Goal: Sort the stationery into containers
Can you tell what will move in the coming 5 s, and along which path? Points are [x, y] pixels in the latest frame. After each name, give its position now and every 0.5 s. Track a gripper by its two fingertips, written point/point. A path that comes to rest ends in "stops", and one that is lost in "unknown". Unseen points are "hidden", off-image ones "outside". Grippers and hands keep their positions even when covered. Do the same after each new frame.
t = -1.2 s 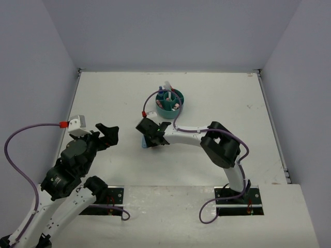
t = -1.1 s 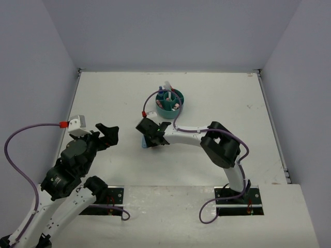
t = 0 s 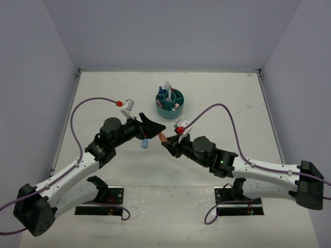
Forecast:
orange highlighter: [163, 137] [163, 136] [164, 126] [161, 105] [164, 107] stops
light blue highlighter: [145, 140] [145, 140] [145, 140] [145, 140] [145, 140] [145, 140] [145, 140] [145, 140] hidden [162, 130] [162, 133]
robot's left gripper: [155, 126]/[165, 127] [162, 126]/[164, 126] [164, 115]/[165, 115] [156, 97]/[158, 96] [159, 97]/[161, 96] [155, 99]/[162, 95] [104, 108]/[119, 101] [92, 129]/[110, 123] [95, 130]/[113, 124] [143, 138]/[155, 138] [157, 133]/[164, 135]
robot's right gripper: [163, 142]/[166, 139] [162, 140]/[165, 137] [164, 138]/[182, 129] [187, 131]/[207, 128] [187, 134]/[206, 130] [183, 135]/[202, 130] [147, 135]/[164, 130] [141, 144]/[152, 140] [146, 143]/[149, 142] [161, 139]/[164, 137] [165, 138]/[168, 136]

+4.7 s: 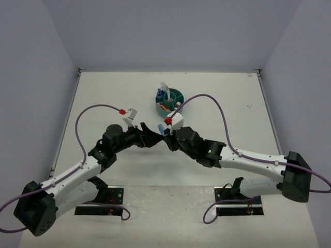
light blue highlighter: [162, 130] [161, 135] [163, 134] [162, 115] [162, 105] [164, 105] [166, 107] stops
robot's left gripper: [154, 135]/[163, 137] [158, 131]/[164, 132] [166, 128]/[167, 128] [160, 102]/[161, 102] [158, 94]/[159, 94] [160, 95]/[161, 95] [156, 96]/[164, 93] [125, 98]/[142, 93] [101, 121]/[121, 118] [89, 128]/[109, 122] [89, 128]/[109, 122]
robot's right gripper: [164, 137]/[167, 135] [163, 141]/[166, 139] [162, 141]/[172, 134] [199, 127]/[219, 131] [203, 128]/[222, 133] [203, 129]/[223, 134] [202, 131]/[222, 135] [197, 130]/[218, 131] [209, 128]/[230, 129] [213, 128]/[234, 130] [214, 129]/[235, 131]

